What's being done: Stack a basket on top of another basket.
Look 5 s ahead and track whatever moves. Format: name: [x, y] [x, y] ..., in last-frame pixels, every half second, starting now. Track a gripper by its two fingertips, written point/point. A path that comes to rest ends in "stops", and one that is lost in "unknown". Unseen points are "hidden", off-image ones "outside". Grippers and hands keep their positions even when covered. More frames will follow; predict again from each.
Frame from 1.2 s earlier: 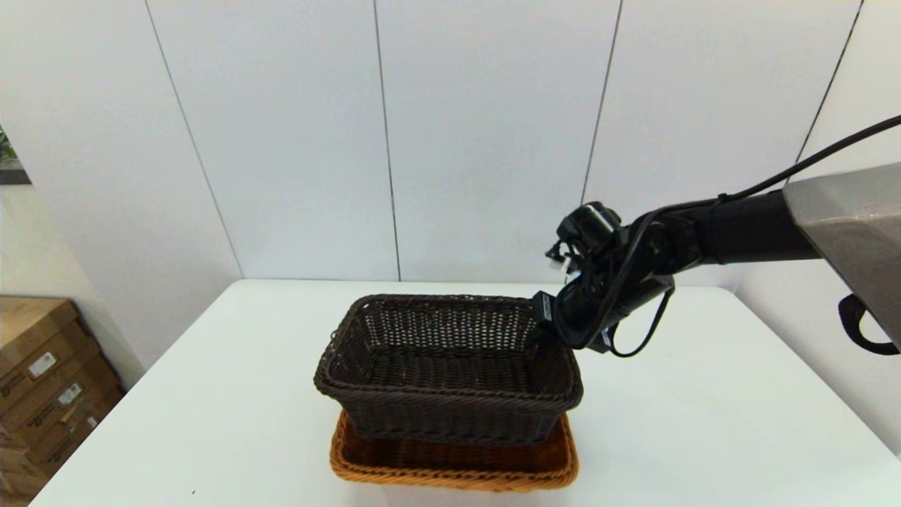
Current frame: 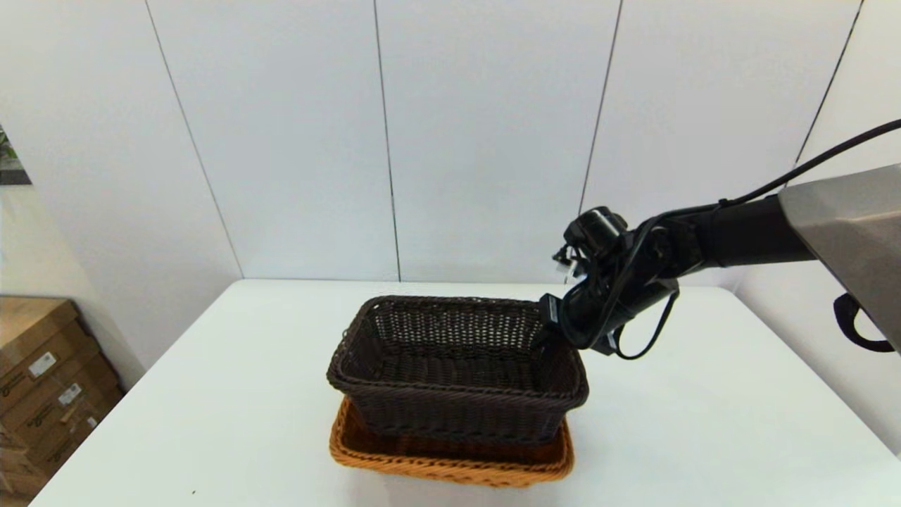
dark brown wicker basket: [458, 369] [459, 372] [457, 376] [451, 383] [450, 385] [453, 375] [455, 369] [453, 369] [448, 372] [446, 372] [445, 387]

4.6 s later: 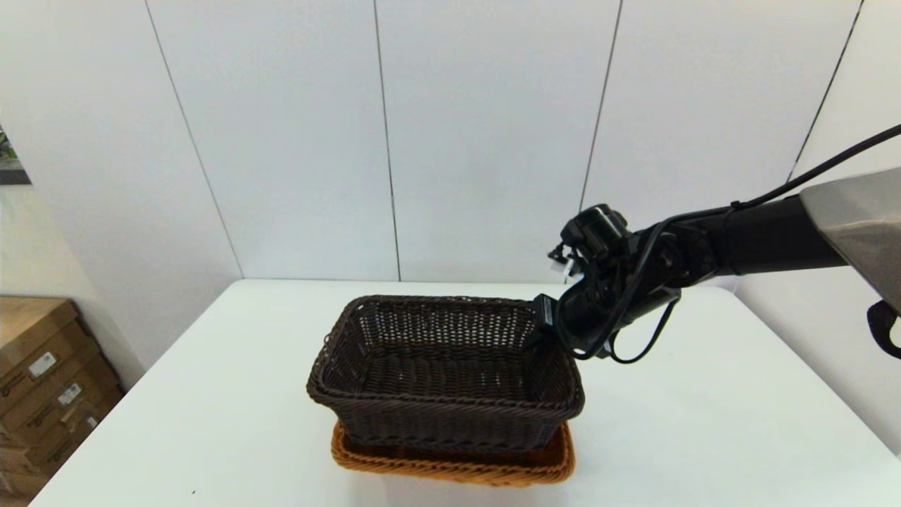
dark brown wicker basket: [446, 372] [445, 390] stops
robot's right gripper: [528, 347]/[538, 352] [520, 345]/[546, 356] [514, 337]/[556, 354] [561, 288]/[610, 305] [724, 390]/[785, 375] outside outside outside outside stops

